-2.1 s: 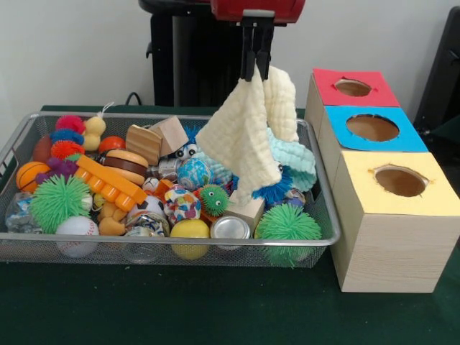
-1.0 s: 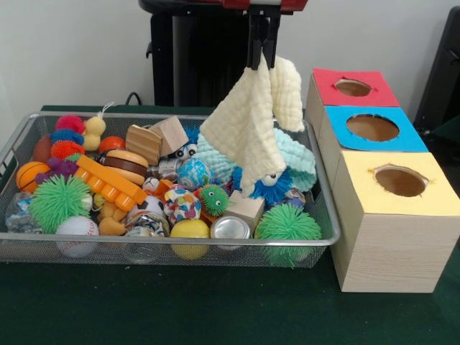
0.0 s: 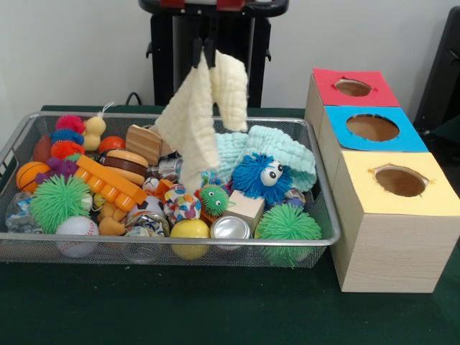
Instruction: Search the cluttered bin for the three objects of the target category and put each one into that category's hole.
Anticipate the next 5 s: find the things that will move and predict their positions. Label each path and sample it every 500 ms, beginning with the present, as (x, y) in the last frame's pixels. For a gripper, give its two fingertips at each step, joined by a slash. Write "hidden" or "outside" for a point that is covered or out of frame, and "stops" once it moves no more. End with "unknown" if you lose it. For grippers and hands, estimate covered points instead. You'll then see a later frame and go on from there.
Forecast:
cream cloth: (203, 115) (177, 113) (164, 111) (166, 112) (173, 112) (188, 110) (200, 106) (221, 106) (239, 104) stops
gripper: (198, 68)/(198, 68) (163, 66)/(163, 66) (155, 65)/(155, 65) (153, 66)/(153, 66) (165, 67)/(165, 67) (178, 66)/(178, 66) (195, 64)/(195, 64) (218, 63)/(218, 63) (240, 60)/(240, 60) stops

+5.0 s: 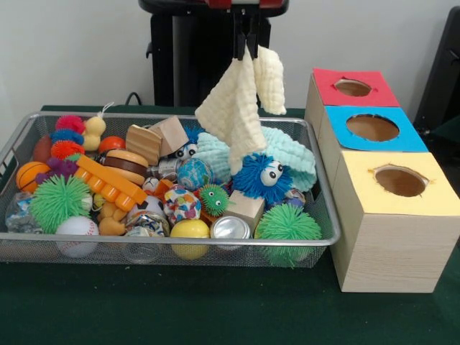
cream cloth: (241, 104) (242, 139) (241, 152) stops
gripper: (242, 60)/(242, 60) (254, 59)/(225, 60) (254, 59)/(224, 60) (246, 59)/(216, 59) (199, 61)/(169, 60) (147, 75)/(116, 72) (135, 85)/(105, 82) (128, 99)/(97, 96) (100, 116)/(67, 113) (63, 133)/(29, 130) (51, 144)/(17, 142)

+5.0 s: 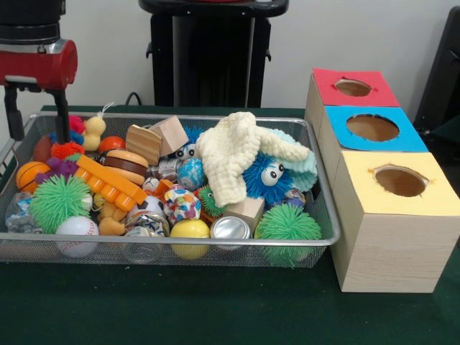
gripper: (51, 144)/(17, 142) (58, 147)/(23, 145) (65, 149)/(30, 148) (66, 149)/(31, 148) (67, 150)/(32, 148) (67, 150)/(32, 148) (83, 170)/(50, 170) (104, 189)/(74, 190) (109, 194)/(79, 196) (79, 199)/(47, 200) (45, 202)/(11, 202)

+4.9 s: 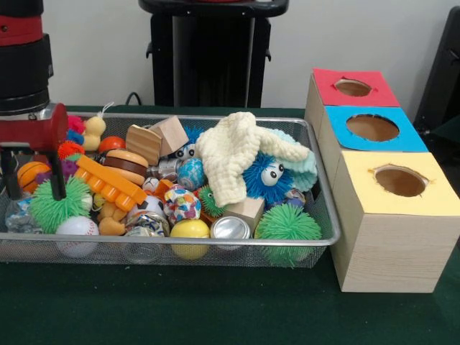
gripper: (51, 201)/(17, 202) (38, 200)/(4, 200) (62, 210)/(29, 211) (72, 212)/(39, 213) (70, 208)/(36, 209) (60, 201)/(25, 202) (54, 193)/(18, 193) (62, 183)/(27, 184) (67, 178)/(33, 179) (66, 175)/(33, 176) (70, 172)/(37, 173)

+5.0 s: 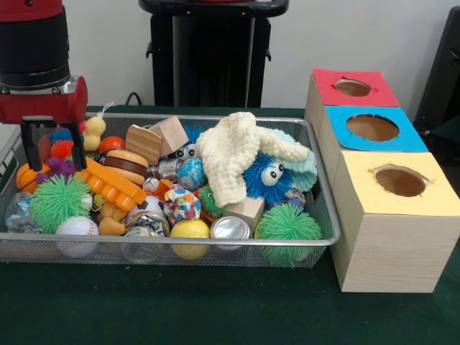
green spiky ball with eyes: (60, 203) (60, 203) (61, 204) (58, 205) (53, 208) (51, 208) (52, 207) (52, 206) (54, 206) stops
striped wooden piece: (143, 144) (143, 144) (143, 144) (138, 147) (134, 152) stops
gripper: (69, 172)/(36, 173) (77, 186)/(45, 188) (97, 206)/(69, 209) (101, 215)/(73, 218) (83, 224)/(55, 226) (83, 225)/(55, 228) (67, 221)/(61, 222) (55, 216)/(55, 216) (55, 208)/(55, 208) (63, 187)/(63, 187) (70, 171)/(70, 171)

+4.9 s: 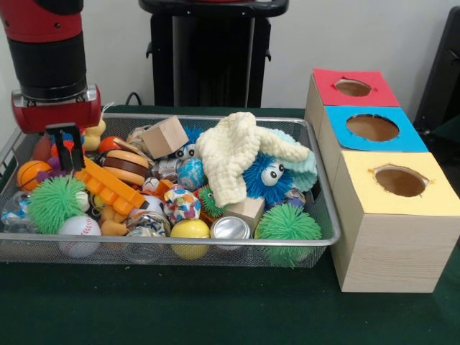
gripper: (70, 172)/(70, 172) (70, 160)/(70, 160) (61, 152)/(61, 152) (62, 152)/(62, 152) (75, 162)/(75, 162) (80, 180)/(80, 180) (73, 190)/(73, 190) (61, 191)/(61, 191) (54, 189)/(44, 191) (63, 188)/(32, 192) (64, 191)/(33, 195)

